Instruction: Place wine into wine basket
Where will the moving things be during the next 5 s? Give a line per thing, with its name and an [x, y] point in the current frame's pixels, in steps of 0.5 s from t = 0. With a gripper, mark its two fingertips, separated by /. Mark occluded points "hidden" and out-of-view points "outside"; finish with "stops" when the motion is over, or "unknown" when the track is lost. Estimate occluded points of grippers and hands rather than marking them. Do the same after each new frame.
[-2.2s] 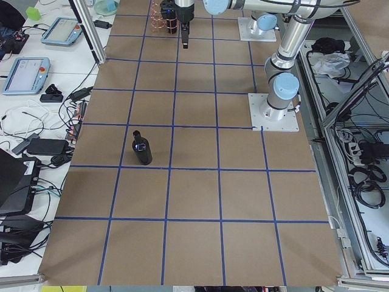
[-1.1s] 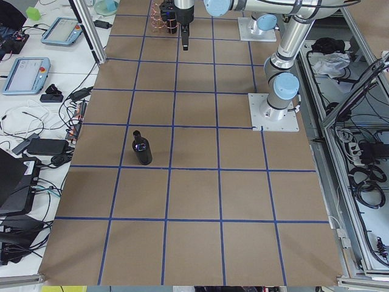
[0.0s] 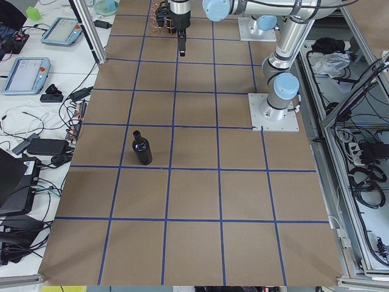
dark wine bottle: [142, 149] [142, 149] [142, 149] [142, 149] [142, 149] [142, 149] [142, 149] [142, 149] [143, 147] [145, 133] [147, 116]
robot's left gripper: [182, 59]/[181, 46] [173, 86]/[173, 71] [155, 114]/[157, 97] [138, 134]/[142, 117] [132, 143]/[136, 126] [134, 146]/[137, 130] [135, 146]/[137, 134] [137, 143]/[139, 137] [139, 140]/[141, 134] [141, 121]/[142, 115] [149, 94]/[150, 89]

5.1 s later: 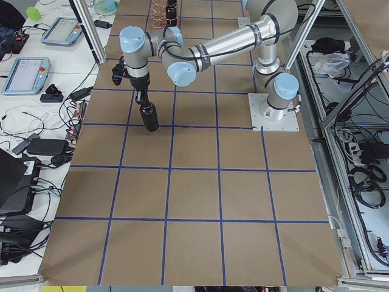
dark wine bottle: [148, 114] [164, 95] [181, 75] [188, 71] [192, 73] [197, 72] stops
robot's left gripper: [150, 91]/[151, 86] [164, 69]/[165, 64] [181, 60]/[181, 56] [188, 62]/[189, 58] [189, 63]/[190, 59] [187, 62]/[189, 54] [179, 56]/[180, 44] [172, 72]/[171, 59] [175, 87]/[175, 73] [180, 87]/[180, 74] [183, 88]/[182, 74]
robot's right gripper: outside outside outside outside outside outside outside outside [190, 15]/[191, 5] [190, 40]/[193, 30] [192, 52]/[195, 42]

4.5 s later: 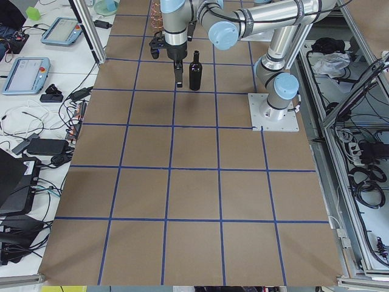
dark wine bottle: [196, 73] [196, 73] [196, 73] [196, 73] [196, 73] [196, 69] [195, 65] [195, 60] hidden hidden hidden
robot's left gripper: [180, 87]/[180, 74] [183, 88]/[182, 74] [185, 88]/[185, 74] [187, 88]/[186, 74] [187, 89]/[186, 75] [188, 90]/[187, 75] [188, 89]/[187, 75] [187, 87]/[186, 73] [183, 77]/[183, 63] [185, 61]/[185, 48] [190, 59]/[190, 47]
robot's right gripper: [189, 40]/[193, 30] [192, 52]/[195, 41] [196, 60]/[198, 50] [195, 64]/[195, 54] [195, 64]/[195, 56] [196, 63]/[196, 57] [196, 61]/[196, 58] [195, 40]/[195, 36] outside outside outside

